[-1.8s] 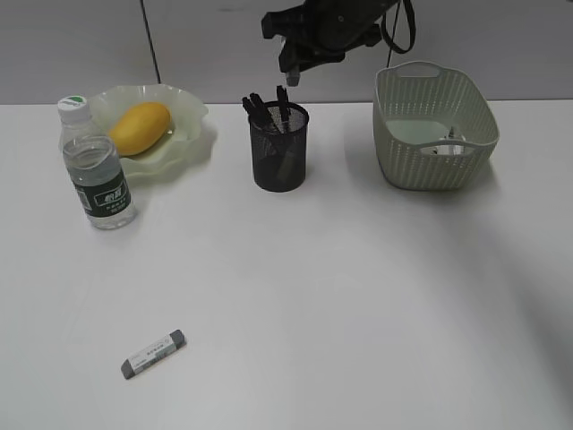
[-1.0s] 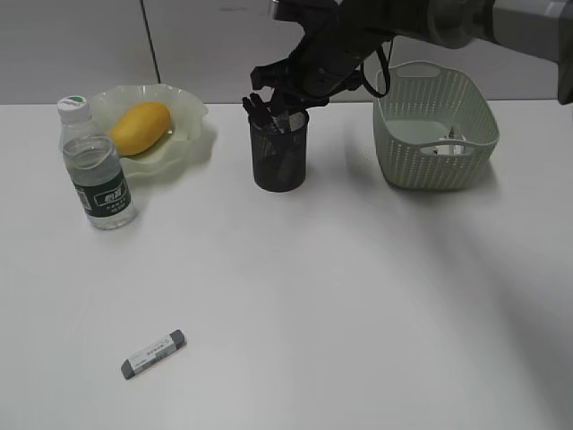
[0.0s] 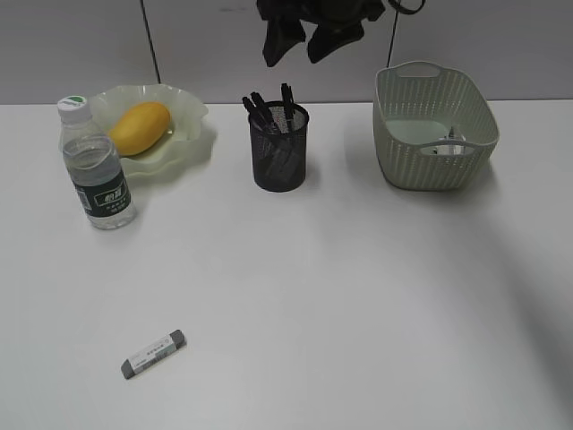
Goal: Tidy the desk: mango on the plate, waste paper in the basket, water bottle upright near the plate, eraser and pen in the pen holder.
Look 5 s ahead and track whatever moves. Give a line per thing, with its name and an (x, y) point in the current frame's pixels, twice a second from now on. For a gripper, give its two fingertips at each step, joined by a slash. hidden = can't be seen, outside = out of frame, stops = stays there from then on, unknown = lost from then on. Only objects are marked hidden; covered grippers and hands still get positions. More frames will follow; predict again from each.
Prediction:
robot's right gripper: (276, 56)/(314, 55) outside (524, 8)/(570, 8) outside outside stops

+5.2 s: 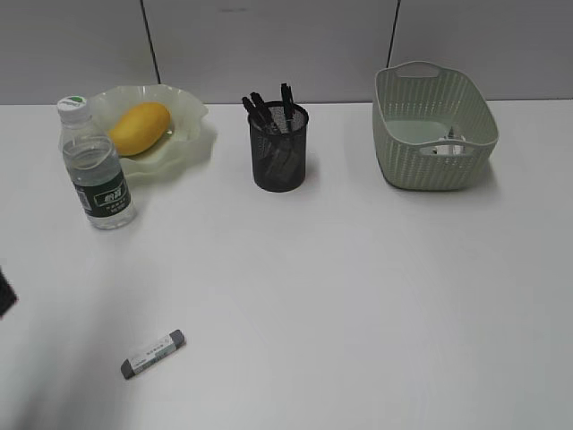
grey and white eraser: (153, 354) (153, 354) (153, 354) (153, 353) (150, 351) hidden hidden hidden hidden hidden (288, 125)
robot's left gripper: outside/(2, 305) (106, 302)/(136, 339) (137, 331)/(155, 358) (149, 338)/(160, 355) (149, 344)/(157, 358) (153, 320)/(161, 331) (218, 99)/(231, 101) (248, 43)/(261, 44) (272, 72)/(283, 73) (274, 81)/(290, 83) (263, 82)/(300, 87)

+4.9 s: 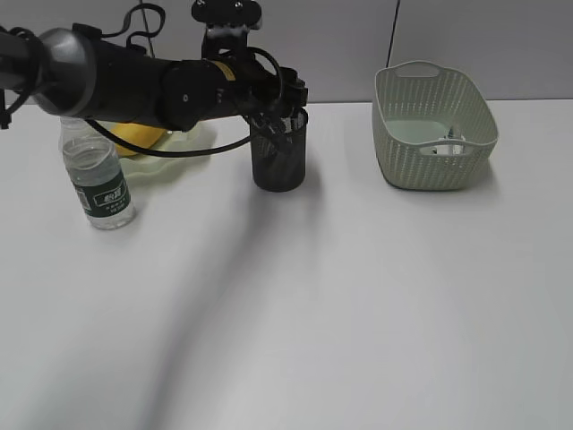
robot's left gripper: (263, 84)/(300, 90) (235, 40)/(275, 47) (92, 10)/(137, 12) outside/(5, 33) outside outside stops

